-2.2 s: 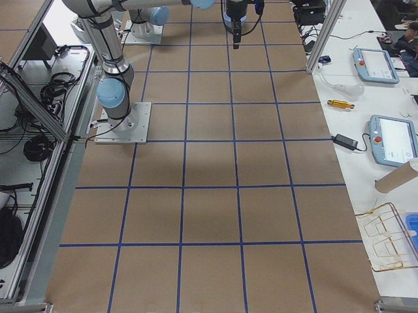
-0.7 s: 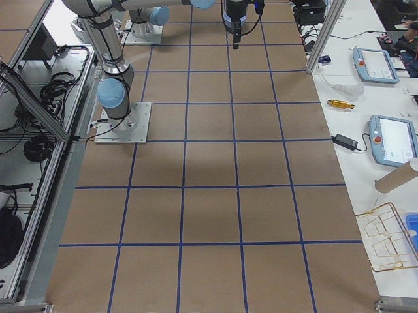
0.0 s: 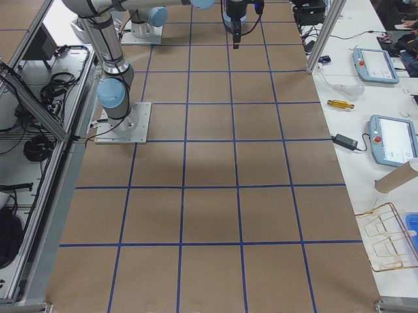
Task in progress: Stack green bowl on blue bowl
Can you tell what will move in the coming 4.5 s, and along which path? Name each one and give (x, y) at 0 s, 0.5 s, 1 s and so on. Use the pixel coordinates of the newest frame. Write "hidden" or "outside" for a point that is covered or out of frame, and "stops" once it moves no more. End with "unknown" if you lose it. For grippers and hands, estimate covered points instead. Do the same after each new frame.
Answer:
green bowl: hidden hidden hidden hidden (242, 7) (237, 13) stops

